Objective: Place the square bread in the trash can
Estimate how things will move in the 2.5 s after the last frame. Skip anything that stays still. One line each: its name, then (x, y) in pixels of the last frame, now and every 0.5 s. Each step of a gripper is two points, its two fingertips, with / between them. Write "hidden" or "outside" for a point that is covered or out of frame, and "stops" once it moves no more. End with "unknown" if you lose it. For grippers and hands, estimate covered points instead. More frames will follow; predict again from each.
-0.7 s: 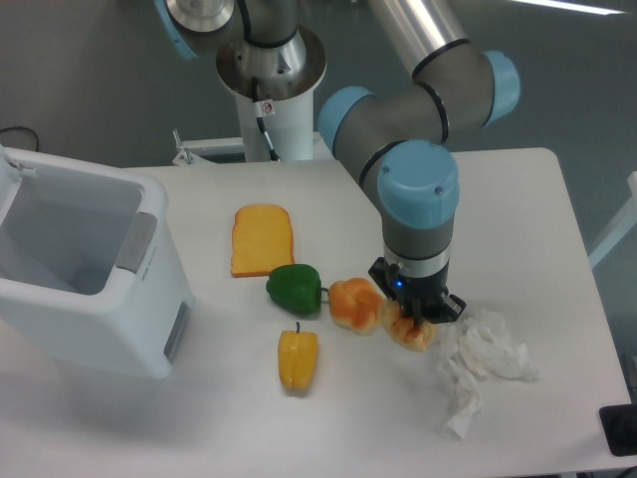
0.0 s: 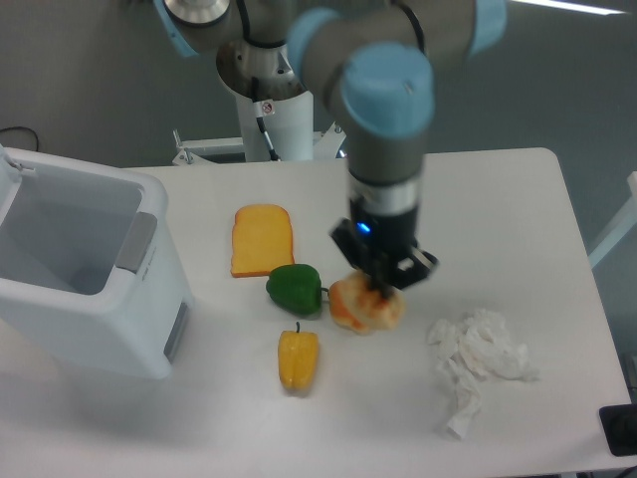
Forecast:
golden square bread roll: (376, 303) (255, 285) (135, 267) hidden hidden hidden
gripper: (386, 298)/(386, 298) (242, 244)/(242, 244) (107, 222)/(106, 222) (81, 230)/(29, 188) (153, 246)/(100, 207) (333, 278)/(273, 247)

